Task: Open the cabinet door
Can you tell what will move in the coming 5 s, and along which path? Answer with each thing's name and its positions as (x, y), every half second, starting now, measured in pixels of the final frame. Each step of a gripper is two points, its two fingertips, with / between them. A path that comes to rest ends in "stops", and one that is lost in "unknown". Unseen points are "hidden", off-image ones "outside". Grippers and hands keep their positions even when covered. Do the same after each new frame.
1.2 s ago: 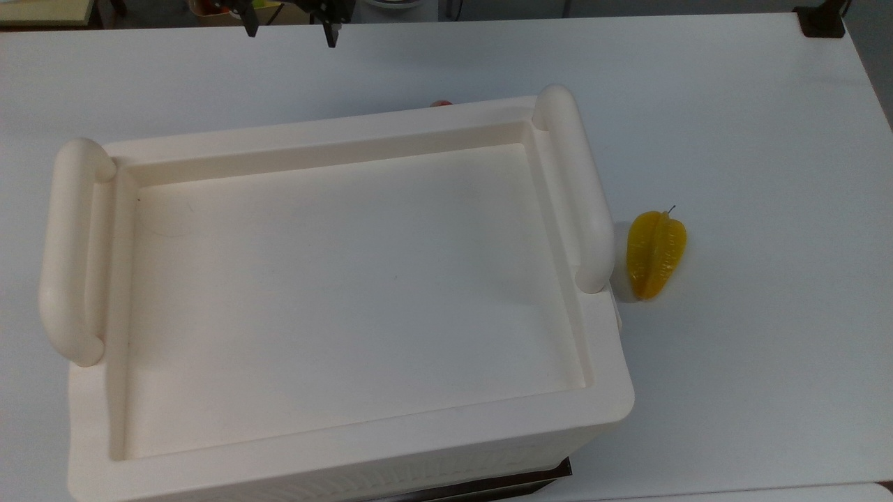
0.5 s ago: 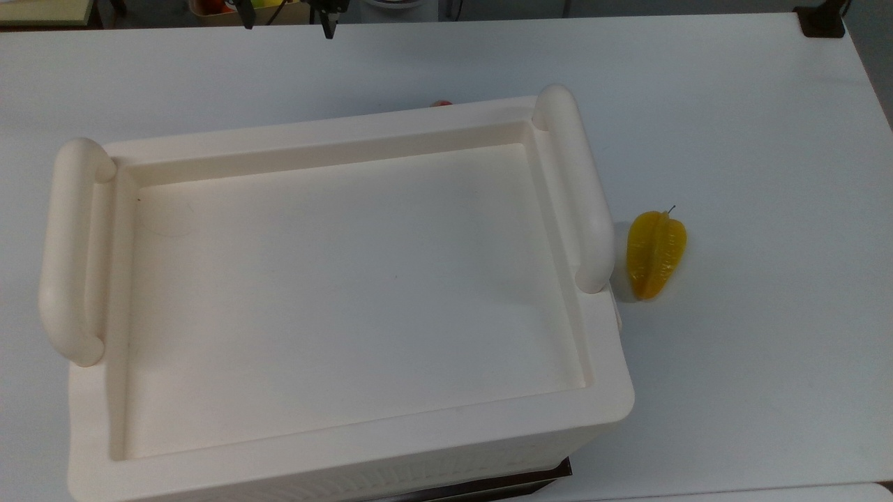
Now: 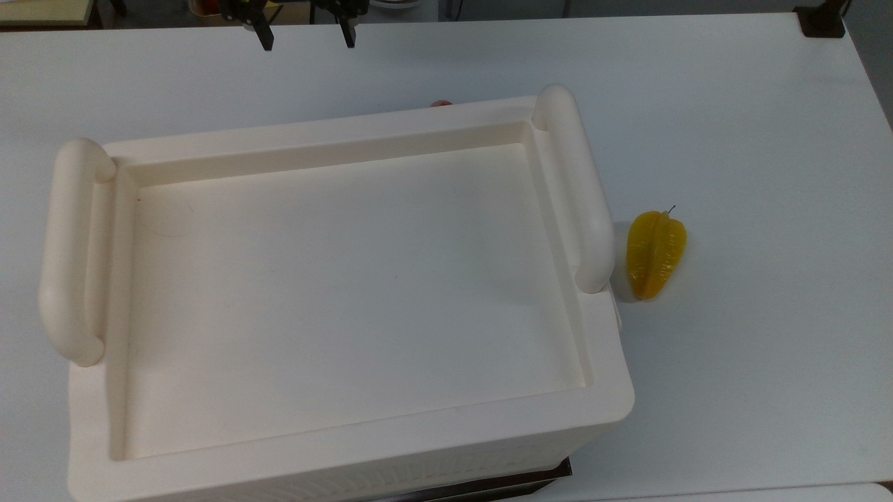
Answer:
white cabinet door: hidden hidden hidden hidden hidden hidden hidden (321, 150) (279, 119) (250, 108) (230, 104)
gripper: (274, 44)/(348, 42) (364, 112)/(443, 99) (393, 165)/(478, 151) (444, 176)/(482, 169) (457, 189)/(484, 184) (465, 188)/(478, 186) (448, 142)/(461, 139) (403, 89)/(417, 85) (275, 47)/(346, 33) outside outside

